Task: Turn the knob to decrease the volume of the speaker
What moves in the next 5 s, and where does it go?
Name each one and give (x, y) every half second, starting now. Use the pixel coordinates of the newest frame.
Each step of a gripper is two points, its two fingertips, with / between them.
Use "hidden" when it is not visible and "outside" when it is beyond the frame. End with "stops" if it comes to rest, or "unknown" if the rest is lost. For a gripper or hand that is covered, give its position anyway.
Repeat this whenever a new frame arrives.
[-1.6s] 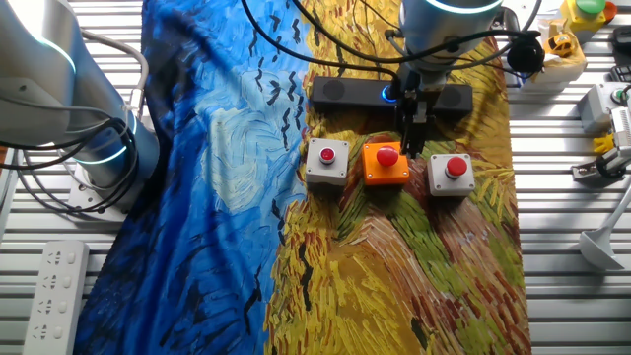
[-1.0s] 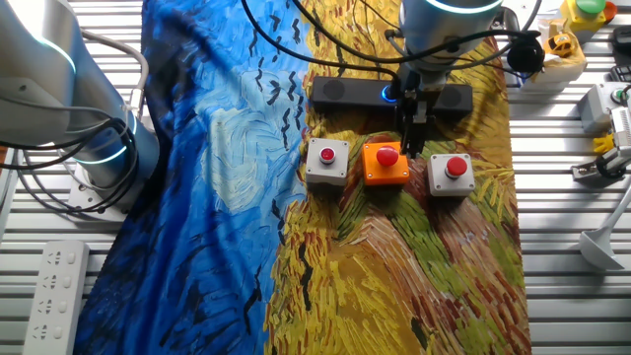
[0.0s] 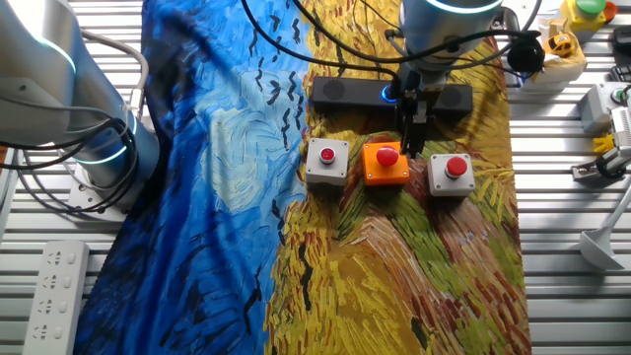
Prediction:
gripper: (401, 99)/(405, 149) (400, 100)/(406, 148) (399, 116)/(404, 138) (401, 127)/(401, 127) (402, 124)/(402, 124) (406, 110)/(406, 110) (407, 110)/(407, 110) (407, 110)/(407, 110) (406, 110)/(406, 110) (407, 109)/(407, 109) (411, 89)/(411, 89)

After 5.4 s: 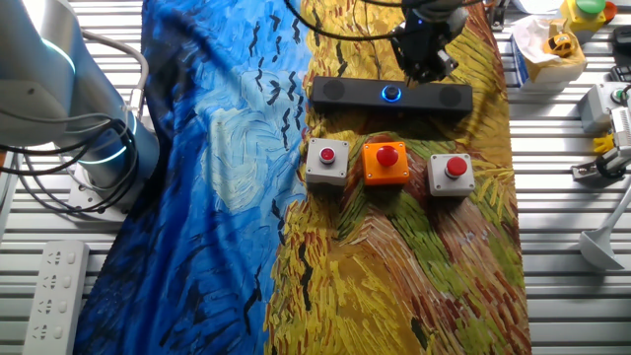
gripper: (411, 84)/(411, 84) (411, 83)/(411, 83) (411, 82)/(411, 82) (410, 77)/(414, 79) (400, 72)/(420, 79) (400, 72)/(419, 79) (395, 69)/(424, 80) (383, 71)/(412, 81) stops

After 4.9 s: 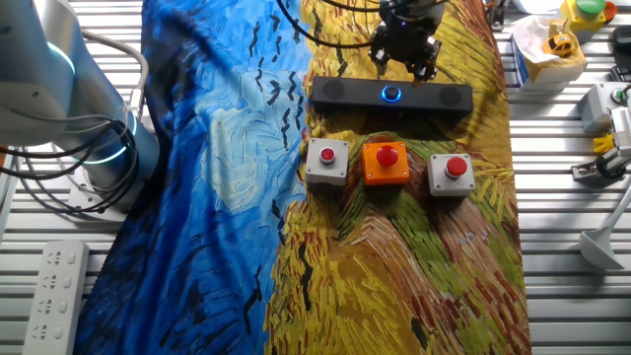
gripper: (384, 73)/(412, 84) (384, 73)/(412, 84) (384, 75)/(412, 85) (386, 81)/(414, 92) (386, 87)/(413, 98) (379, 87)/(407, 98) (378, 88)/(405, 97) (378, 89)/(406, 97) (378, 90)/(406, 99) stops

